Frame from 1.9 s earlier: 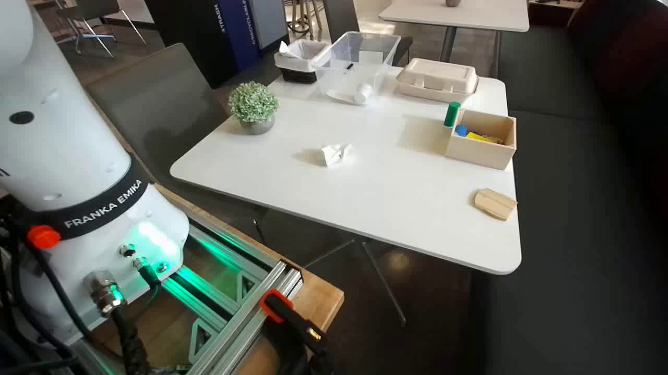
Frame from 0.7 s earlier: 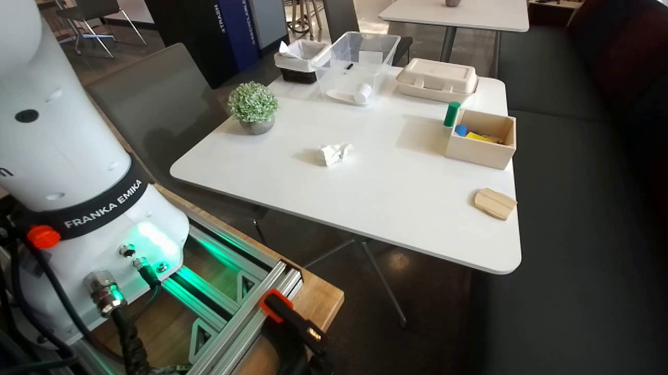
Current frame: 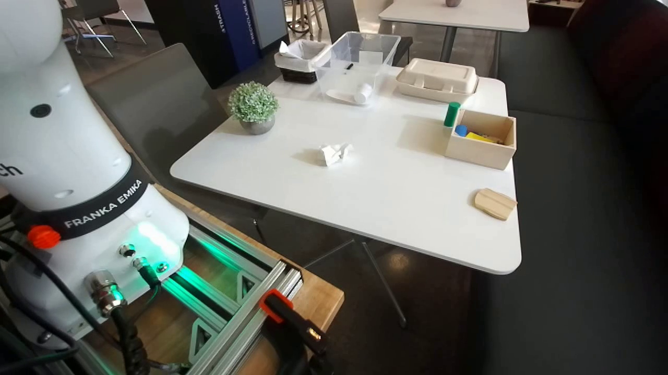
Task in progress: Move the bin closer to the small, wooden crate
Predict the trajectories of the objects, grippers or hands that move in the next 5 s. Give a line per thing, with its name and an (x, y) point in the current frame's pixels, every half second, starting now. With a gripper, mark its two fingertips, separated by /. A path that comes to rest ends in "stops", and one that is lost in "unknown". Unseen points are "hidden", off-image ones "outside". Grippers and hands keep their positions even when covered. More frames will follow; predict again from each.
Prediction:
dark wicker bin with white liner: (303, 61) (303, 61) (303, 61) (303, 61) (303, 61) (303, 61) (303, 61) (303, 61) (303, 61) (302, 61) (296, 47)
gripper: outside outside (308, 8)/(282, 5) (315, 21)/(289, 19) (316, 21)/(290, 19) (314, 30)/(290, 29) (319, 40)/(297, 40) (326, 48)/(304, 48) (330, 55)/(309, 54) (327, 58)/(320, 58) (325, 56)/(322, 56)

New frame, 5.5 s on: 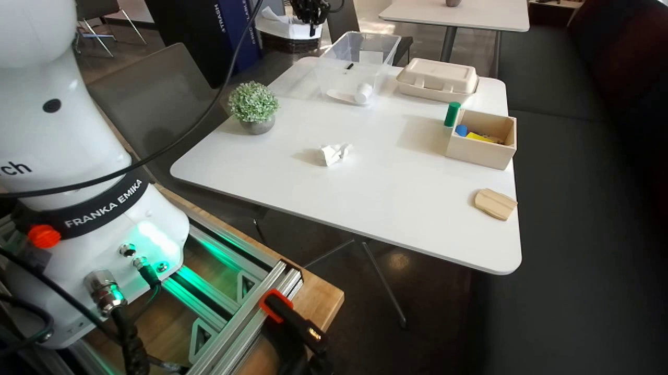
dark wicker bin with white liner: (289, 30) (297, 26) (329, 40) (326, 35) (325, 31) (333, 47) (341, 63) (343, 62) (350, 62) (369, 82) (388, 102)
gripper: (313, 36)/(310, 35) (320, 33)/(317, 32) (354, 42)/(350, 41) (353, 37)/(349, 36) (353, 18)/(349, 18) (362, 41)/(357, 42) (365, 49)/(360, 50) (365, 49)/(361, 50) (370, 42)/(366, 44) (388, 54)/(384, 57) (398, 81)/(395, 84)

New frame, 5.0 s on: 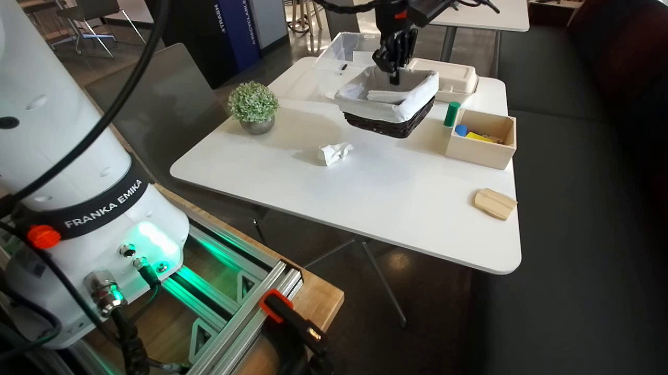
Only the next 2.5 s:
dark wicker bin with white liner: (388, 102) (390, 114) (391, 126) (392, 134) stops
gripper: (398, 81)/(395, 84) (393, 104)/(390, 107) (407, 106)/(399, 115) (416, 100)/(390, 115) (391, 102)/(350, 104) (370, 88)/(321, 82)

